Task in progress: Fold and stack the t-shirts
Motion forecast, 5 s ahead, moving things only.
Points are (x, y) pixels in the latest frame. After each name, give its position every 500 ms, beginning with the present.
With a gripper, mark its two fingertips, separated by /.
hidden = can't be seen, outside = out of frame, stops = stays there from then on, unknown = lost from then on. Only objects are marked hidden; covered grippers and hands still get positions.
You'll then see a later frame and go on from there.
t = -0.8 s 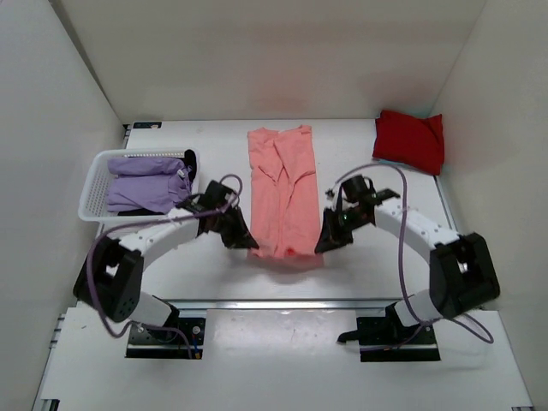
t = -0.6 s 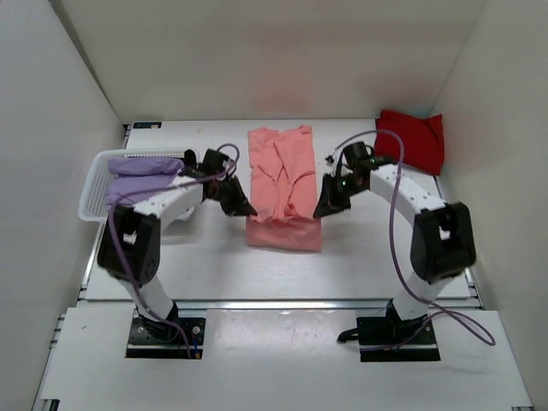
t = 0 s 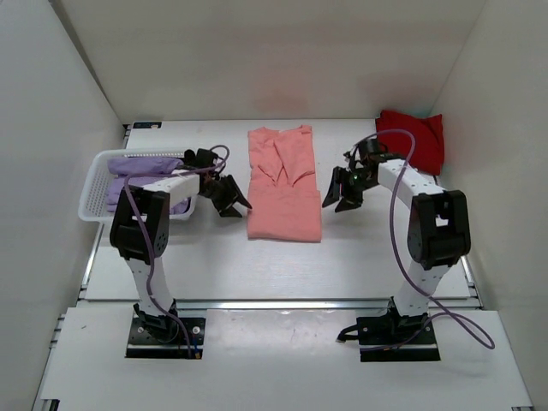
pink t-shirt: (283, 185) (283, 185) (283, 190) (275, 226) (274, 205) (269, 190) (267, 188) stops
robot's left gripper: (242, 215)/(251, 207) (247, 241)/(259, 232) (257, 229)/(257, 229) (243, 286)/(243, 286) (250, 202)/(250, 202) (237, 163)/(238, 162) (230, 163)/(232, 159) (228, 144)/(233, 137) (239, 173)/(244, 167) stops
robot's right gripper: (323, 206)/(334, 210) (315, 239)/(327, 244) (311, 234)/(312, 235) (314, 288)/(316, 288) (313, 189)/(314, 190) (324, 151)/(331, 154) (371, 160)/(381, 163) (334, 172)/(347, 176) (286, 177)/(306, 179) (280, 179)/(303, 178) (279, 182)/(282, 182)

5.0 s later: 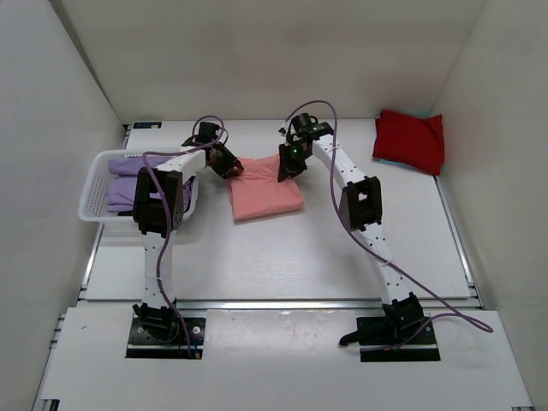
pink t-shirt: (265, 187) (358, 136) (403, 133) (406, 131) (414, 127) stops
robot's left gripper: (236, 174)/(241, 168) (241, 158)/(252, 138) (243, 168)/(256, 148) (243, 171)/(256, 152) (244, 176)/(258, 157) (246, 178)/(259, 159) (241, 185)/(253, 165) (228, 189)/(240, 169) (231, 198)/(244, 181) (231, 208)/(243, 191) (231, 209)/(244, 192)
robot's right gripper: (281, 182)/(283, 182) (364, 127)/(367, 126) (419, 116)/(423, 116) (420, 118)/(424, 118) (418, 114)/(422, 113) (431, 109)/(447, 105) (440, 96)/(486, 93) (418, 203)/(458, 206) (392, 200)/(427, 204) (384, 209)/(417, 213) (398, 215)/(435, 218)

